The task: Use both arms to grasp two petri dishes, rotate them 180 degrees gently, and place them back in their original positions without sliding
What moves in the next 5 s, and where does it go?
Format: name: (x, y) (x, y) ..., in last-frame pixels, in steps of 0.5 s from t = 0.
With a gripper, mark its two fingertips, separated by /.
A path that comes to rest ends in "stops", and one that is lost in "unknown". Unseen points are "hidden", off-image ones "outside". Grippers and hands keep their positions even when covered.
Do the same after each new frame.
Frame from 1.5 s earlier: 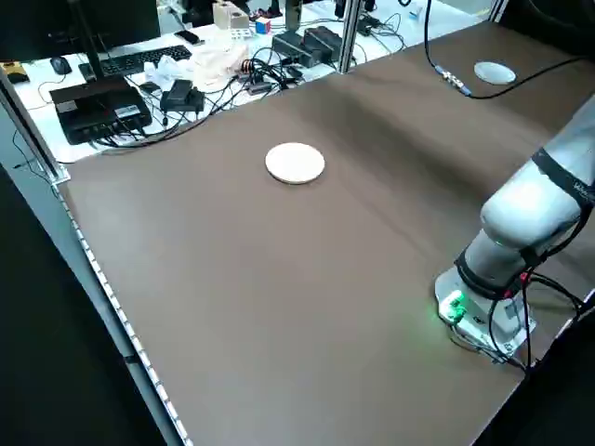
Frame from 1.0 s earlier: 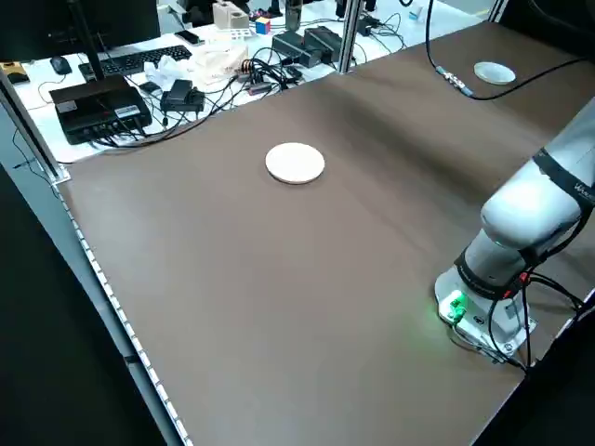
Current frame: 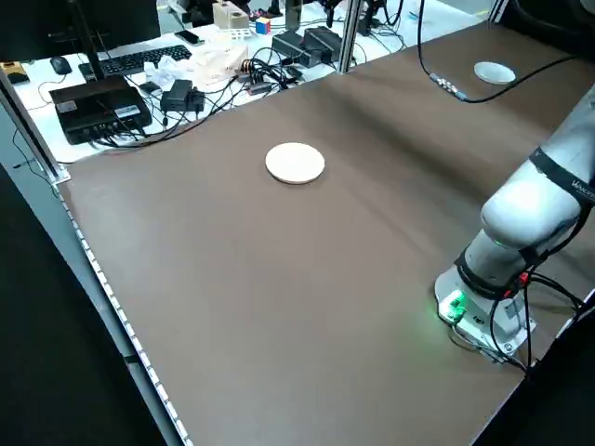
left gripper: (329, 25)/(363, 34) (323, 40)/(355, 50) (316, 55)/(346, 66) (309, 79)/(338, 91) (304, 103)/(330, 117) (301, 122)/(323, 137) (298, 142)/(315, 158) (299, 152)/(313, 165) (300, 159)/(312, 171) (301, 164)/(311, 174) (302, 166)/(311, 175)

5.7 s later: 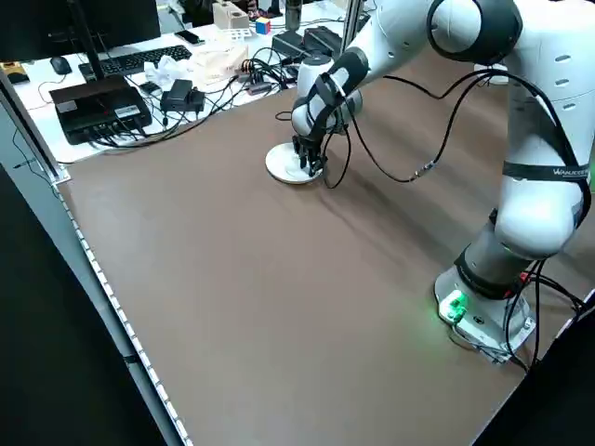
clear petri dish: (295, 163) (295, 163) (295, 163) (294, 160) (292, 156) (290, 150) (293, 148) (299, 146) (301, 149) (298, 156) (295, 163)
left gripper: (303, 168)/(311, 177) (304, 169)/(309, 174) (304, 169)/(307, 172) (303, 167)/(306, 169) (303, 161)/(306, 163) (304, 153)/(307, 154) (304, 147)/(307, 147) (303, 143)/(306, 141) (301, 144)/(304, 142) (296, 150)/(299, 148) (292, 156)/(295, 153)

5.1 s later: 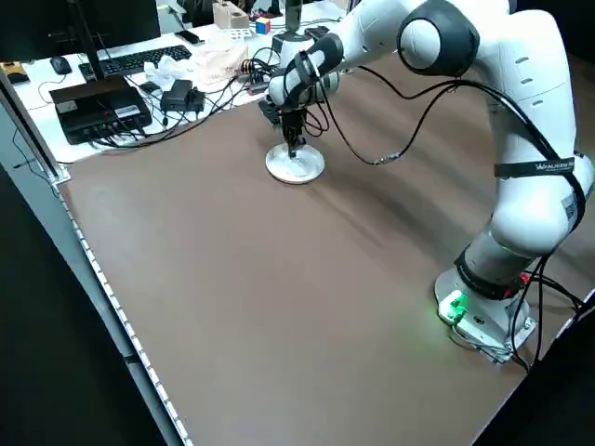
left gripper: (291, 157)/(295, 154) (292, 153)/(295, 148) (292, 148)/(295, 142) (295, 134)/(301, 126) (302, 104)/(316, 94) (304, 81)/(322, 75) (305, 63)/(327, 60) outside outside outside (338, 23)/(368, 18)

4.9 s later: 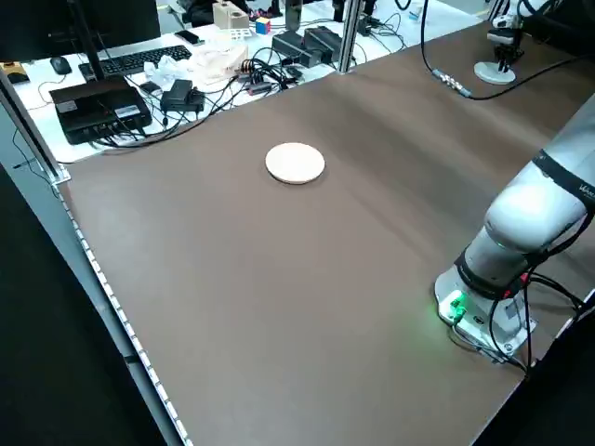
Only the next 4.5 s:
left gripper: (338, 21)/(368, 15) (338, 29)/(367, 25) (339, 35)/(366, 33) (342, 30)/(371, 28) (345, 25)/(375, 22) (346, 21)/(377, 17) stops

